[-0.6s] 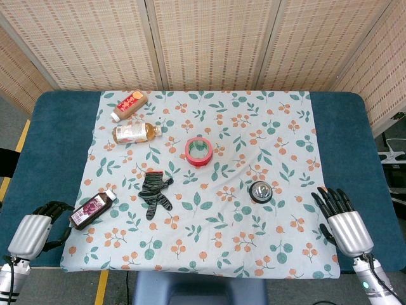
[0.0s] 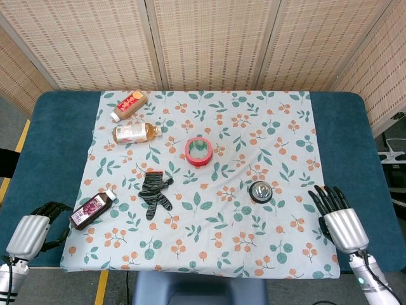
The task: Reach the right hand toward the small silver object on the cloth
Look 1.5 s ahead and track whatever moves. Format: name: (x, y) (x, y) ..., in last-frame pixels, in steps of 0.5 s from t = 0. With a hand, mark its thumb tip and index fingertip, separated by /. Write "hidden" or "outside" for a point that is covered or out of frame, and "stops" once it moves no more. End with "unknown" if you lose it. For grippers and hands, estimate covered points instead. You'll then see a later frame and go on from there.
right robot hand: (320, 218)/(309, 191) (286, 207)/(270, 183) (273, 202)/(259, 180) (282, 206)/(266, 182)

